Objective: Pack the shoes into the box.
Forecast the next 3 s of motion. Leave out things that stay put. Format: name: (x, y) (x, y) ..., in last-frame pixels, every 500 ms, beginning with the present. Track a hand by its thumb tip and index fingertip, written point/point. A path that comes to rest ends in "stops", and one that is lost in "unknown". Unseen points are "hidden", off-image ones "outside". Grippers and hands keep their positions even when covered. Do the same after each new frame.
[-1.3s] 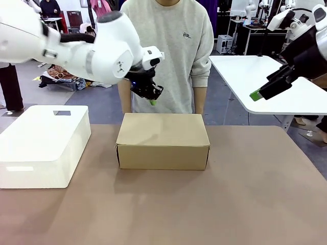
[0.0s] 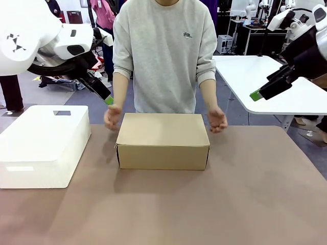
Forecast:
brown cardboard shoe box: (163, 141) (183, 131) (236, 101) (271, 83) (269, 86) stops
hand on the left: (109, 107)/(107, 123) (142, 110)/(138, 127) (205, 90)/(208, 107) (257, 83)/(260, 95) (242, 93)/(245, 103) (221, 106)/(221, 114) (192, 124)/(183, 131)
hand on the right: (217, 114)/(226, 125) (216, 105)/(220, 119) (242, 74)/(244, 82) (249, 60)/(249, 66) (240, 65)/(237, 71) (234, 68)/(229, 73) outside

